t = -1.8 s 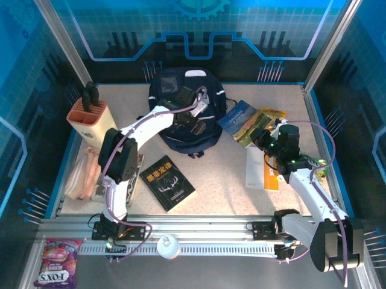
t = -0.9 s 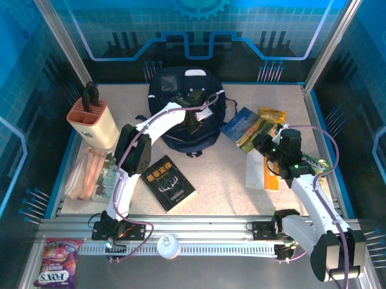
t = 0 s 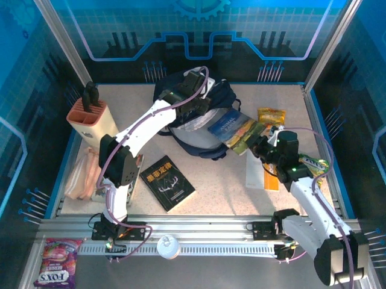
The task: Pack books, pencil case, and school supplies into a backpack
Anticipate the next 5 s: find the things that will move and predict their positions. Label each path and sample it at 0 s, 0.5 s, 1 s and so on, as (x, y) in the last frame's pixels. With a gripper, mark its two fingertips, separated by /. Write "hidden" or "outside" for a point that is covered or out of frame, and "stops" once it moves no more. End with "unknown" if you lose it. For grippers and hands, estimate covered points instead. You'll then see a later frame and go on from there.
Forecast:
navy blue backpack: (196, 114) (199, 116) (200, 119) (195, 117) (189, 115) stops
blue and green landscape-cover book: (236, 131) (208, 121) (197, 114) (192, 111) (189, 110) hidden hidden hidden hidden hidden hidden
white and orange notebook: (262, 169) (262, 169) (262, 169) (262, 169) (262, 169) (262, 169) (262, 169) (261, 169) (252, 167) stops
left gripper: (204, 113)/(202, 114) (207, 113)/(205, 114) (206, 110)/(204, 111) (201, 108)/(199, 109) (197, 111)/(195, 114) (206, 121)/(204, 128) (213, 122)/(211, 129) (234, 141)/(229, 149) (244, 151)/(236, 158) (245, 154)/(236, 160) (243, 155)/(234, 161)
right gripper: (248, 139)/(247, 143) (221, 127)/(220, 130) (209, 118)/(208, 122) (207, 117)/(208, 126) (222, 125)/(230, 142) (245, 141)/(254, 153) (256, 148)/(267, 160) (255, 157)/(265, 167) (251, 153)/(261, 164) (252, 158)/(262, 168) (251, 157)/(261, 167)

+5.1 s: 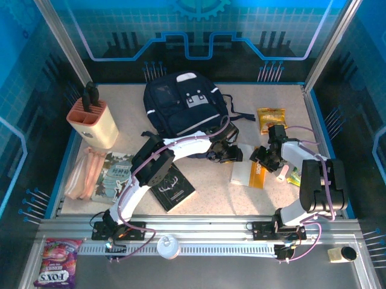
white and orange notebook: (249, 166) (249, 166) (252, 165) (252, 163) (250, 161) (223, 138) (200, 117) (196, 111) (211, 108) (233, 106) (246, 115)
left gripper: (242, 155)/(234, 161) (244, 155)/(236, 160) (247, 153)/(242, 159) (246, 152)/(243, 157) (242, 151)/(241, 155) (218, 133)/(217, 136) (194, 118)/(193, 122) (192, 113)/(190, 116) (194, 114)/(189, 121) (201, 116)/(196, 125) (208, 127)/(201, 133)
right gripper: (250, 157)/(261, 167) (251, 157)/(261, 167) (252, 156)/(261, 166) (251, 155)/(261, 166) (250, 154)/(261, 165) (240, 139)/(249, 154) (221, 128)/(226, 143) (209, 121)/(209, 131) (221, 118)/(221, 125) (239, 116)/(239, 119) (250, 123)/(250, 127)

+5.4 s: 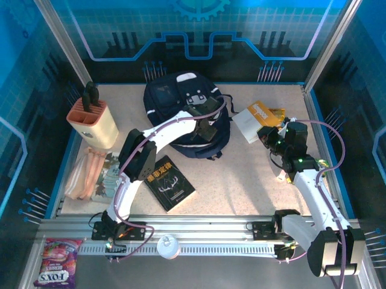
white and orange notebook: (256, 122) (259, 123) (260, 125) (246, 127) (216, 123) hidden hidden hidden hidden hidden hidden
left gripper: (213, 137)/(204, 140) (210, 138)/(206, 140) (209, 132)/(207, 134) (210, 123)/(208, 124) (211, 121)/(209, 122) (205, 117)/(202, 118) (203, 117)/(200, 118) (199, 122)/(196, 127) (180, 141)/(175, 151) (157, 162)/(147, 176) (153, 170)/(142, 185)
right gripper: (258, 129)/(258, 133) (260, 131)/(260, 135) (262, 133)/(262, 137) (250, 134)/(250, 138) (224, 129)/(224, 133) (207, 122)/(207, 126) (215, 124)/(219, 135) (224, 126)/(230, 138) (204, 133)/(208, 142) (165, 154)/(169, 162) (162, 165)/(166, 170)

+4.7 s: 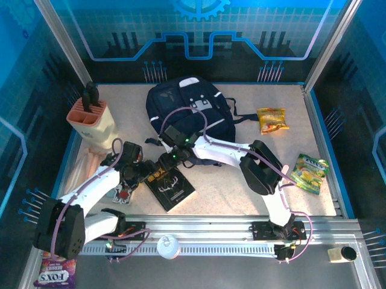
black book with deer cover: (168, 183) (168, 184) (170, 181) (172, 178) (174, 176) (170, 162) (162, 138) (174, 107) (183, 99) (183, 98) (188, 100)
left gripper: (155, 167)/(144, 181) (152, 172)/(140, 187) (154, 168)/(145, 180) (157, 164)/(149, 174) (159, 161)/(154, 169) (155, 149)/(152, 156) (146, 129)/(144, 136) (155, 104)/(154, 111) (165, 97)/(163, 104) (165, 96)/(164, 103) (170, 95)/(164, 109)
right gripper: (159, 163)/(163, 169) (165, 167)/(168, 171) (165, 164)/(168, 169) (166, 162)/(169, 166) (167, 160)/(170, 165) (174, 148)/(177, 154) (186, 130)/(189, 137) (204, 120)/(213, 134) (200, 110)/(203, 127) (198, 104)/(200, 122) (202, 105)/(205, 115)

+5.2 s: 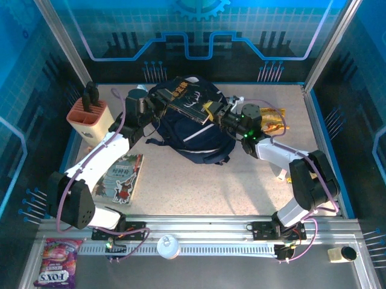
navy blue backpack: (192, 119) (192, 119) (192, 119) (192, 118) (192, 118) (192, 117) (196, 120) (200, 123) (203, 125) (201, 127) (199, 128)
black book with deer cover: (191, 101) (218, 109) (244, 118) (261, 124) (263, 127) (265, 130) (248, 128) (230, 126) (217, 125) hidden hidden
left gripper: (172, 95)/(165, 112) (193, 113)/(186, 126) (215, 132)/(207, 139) (226, 143)/(219, 147) (222, 143)/(217, 145) (218, 143)/(216, 144) (219, 134)/(216, 136) (219, 126)/(216, 127) (218, 119)/(215, 120) (212, 117)/(210, 119) (211, 118)/(208, 122)
right gripper: (204, 105)/(207, 113) (230, 116)/(232, 122) (257, 126)/(257, 132) (272, 133)/(272, 138) (272, 134)/(272, 140) (271, 136)/(271, 141) (256, 133)/(256, 139) (240, 131)/(240, 136) (227, 128)/(227, 135) (220, 125)/(223, 137) (224, 125)/(228, 139)

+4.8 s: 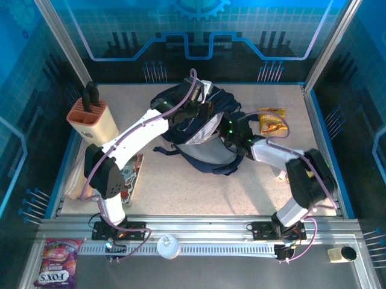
teal book with cartoon cover: (118, 178) (118, 178) (118, 178) (118, 178) (126, 178) (136, 177) (141, 175) (146, 174) (153, 172) stops
left gripper: (209, 116)/(206, 118) (214, 121)/(211, 128) (185, 129)/(182, 138) (157, 153)/(150, 163) (159, 158)/(146, 174) (167, 155)/(149, 176) (163, 155)/(150, 168) (159, 160)/(149, 170) (155, 153)/(147, 162) (140, 164)/(128, 182) (144, 166)/(130, 183)
right gripper: (217, 123)/(221, 138) (234, 128)/(240, 140) (227, 121)/(231, 131) (213, 121)/(217, 129) (209, 121)/(213, 130) (206, 122)/(210, 131) (190, 128)/(194, 136) (174, 135)/(177, 143) (161, 143)/(165, 151) (152, 164)/(156, 170) (152, 164)/(156, 170)

